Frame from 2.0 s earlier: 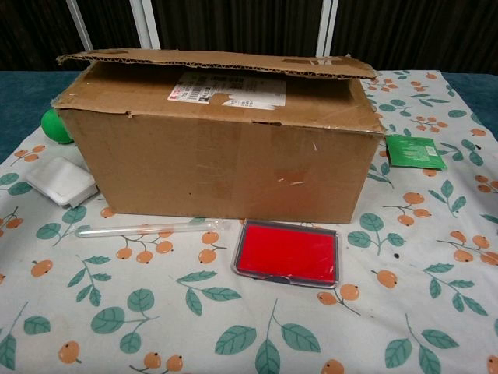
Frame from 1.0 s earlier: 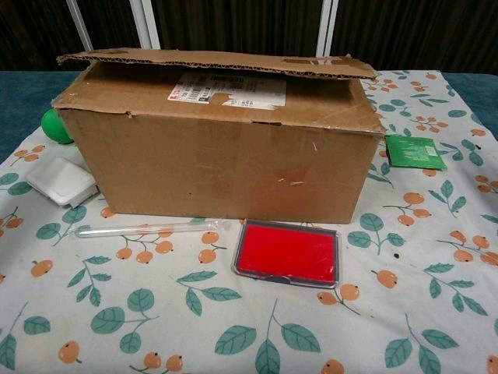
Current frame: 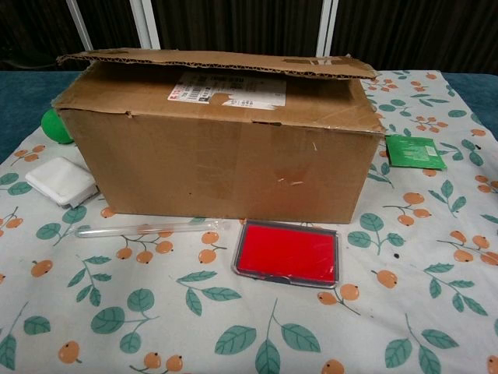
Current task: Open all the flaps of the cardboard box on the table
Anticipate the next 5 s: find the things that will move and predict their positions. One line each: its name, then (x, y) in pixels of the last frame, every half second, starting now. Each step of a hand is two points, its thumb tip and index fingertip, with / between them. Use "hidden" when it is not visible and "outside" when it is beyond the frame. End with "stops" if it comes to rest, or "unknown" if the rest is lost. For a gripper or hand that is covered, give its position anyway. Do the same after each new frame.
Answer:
left robot hand: (17, 66)/(53, 62) (85, 67)/(110, 64) (115, 20)/(140, 14) outside outside (62, 1)/(81, 2) outside outside outside outside outside
right robot hand: outside outside outside outside outside outside outside outside outside (309, 33)/(280, 33) (299, 50)/(274, 53)

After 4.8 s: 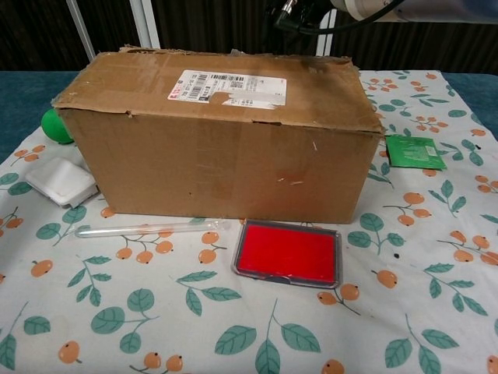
brown cardboard box: (221, 134) (221, 134) (221, 134) (221, 134) (221, 134) (221, 134) (220, 129) (220, 121) (220, 115) stops
right robot hand: (298, 47)/(272, 49) (300, 55)/(279, 58) (303, 59)/(285, 62) (307, 66)/(290, 67) (310, 72)/(291, 70) (307, 63)/(291, 63) (298, 42)/(290, 43) (287, 21)/(289, 19) outside outside outside

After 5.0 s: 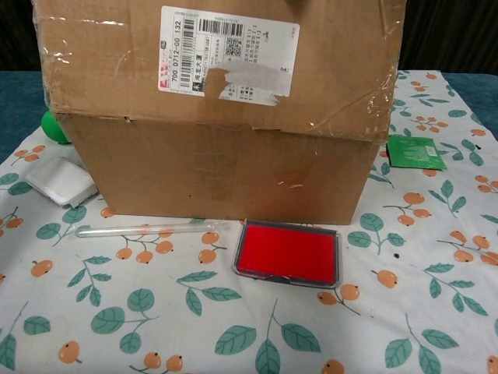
brown cardboard box: (220, 113) (220, 113) (220, 113) (221, 113) (219, 134) (217, 160) stops
left robot hand: outside outside outside outside outside outside outside outside outside (151, 17)/(200, 29) (230, 50)/(264, 84)

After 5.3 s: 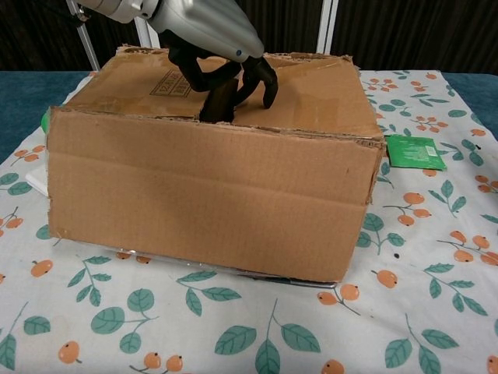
left robot hand: (237, 68)/(267, 106) (222, 85)/(235, 120) (217, 76)/(228, 106) (200, 28)/(207, 65) (156, 0)/(183, 12) outside outside outside outside outside outside

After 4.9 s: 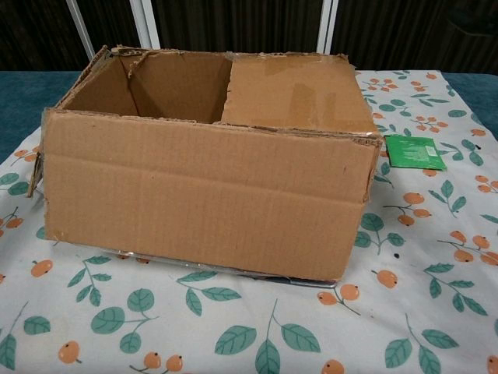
brown cardboard box: (213, 160) (213, 160) (213, 160) (213, 160) (213, 160) (213, 160) (215, 158) (221, 151) (236, 145) (243, 143) (244, 143)
right robot hand: outside (220, 9)/(186, 44) (163, 59)/(161, 98) (210, 81)/(222, 112) (219, 75)/(232, 100) (226, 37)/(239, 61) (237, 6)/(251, 26) outside outside outside outside

